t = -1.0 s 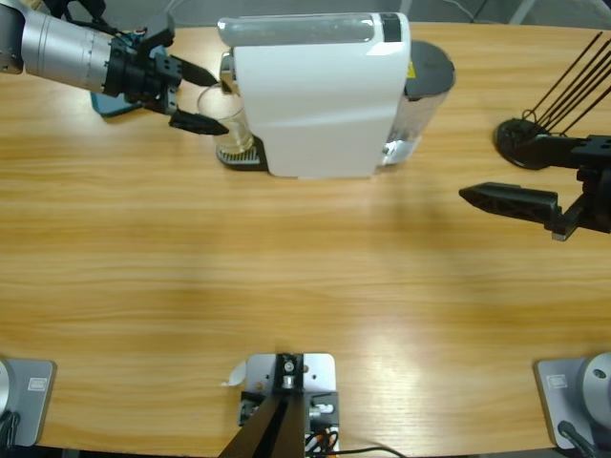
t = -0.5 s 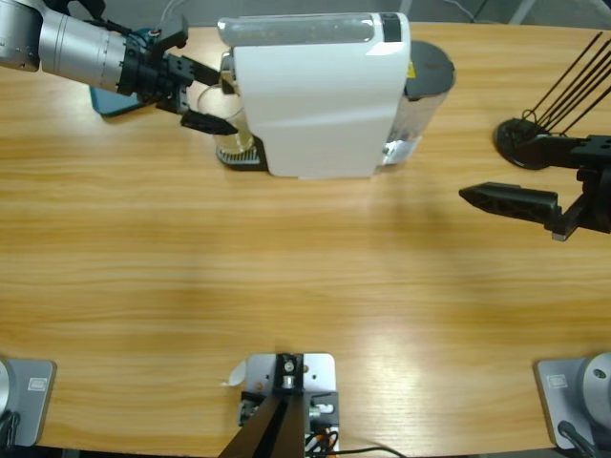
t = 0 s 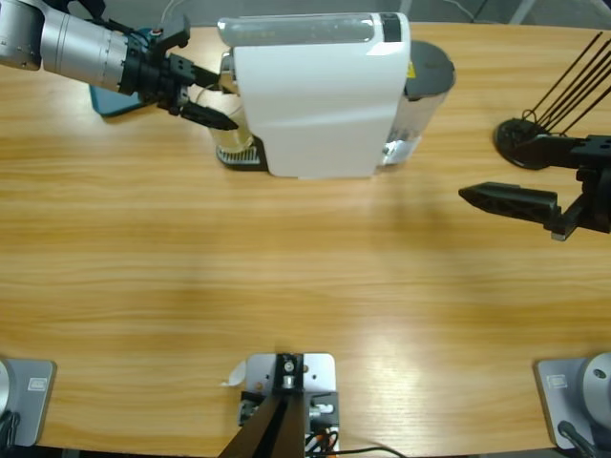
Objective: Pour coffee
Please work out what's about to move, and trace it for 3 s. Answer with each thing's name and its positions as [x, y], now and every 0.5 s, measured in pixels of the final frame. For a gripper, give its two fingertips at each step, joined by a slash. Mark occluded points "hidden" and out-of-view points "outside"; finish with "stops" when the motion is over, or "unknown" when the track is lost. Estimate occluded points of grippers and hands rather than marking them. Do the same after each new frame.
clear glass cup: [225, 119] [148, 66] [100, 31] [104, 39] [114, 52] stops
robot's left gripper: [219, 100]/[219, 103] [140, 53]/[140, 53] [84, 13]/[84, 13] [97, 32]/[97, 32] [101, 31]/[101, 31] [88, 32]/[123, 40] outside
robot's right gripper: [486, 195]/[538, 153] [485, 194]/[538, 152] [481, 197]/[533, 155] [475, 200]/[527, 158] [479, 205]/[530, 164] [479, 205]/[531, 163] [489, 203]/[541, 160]

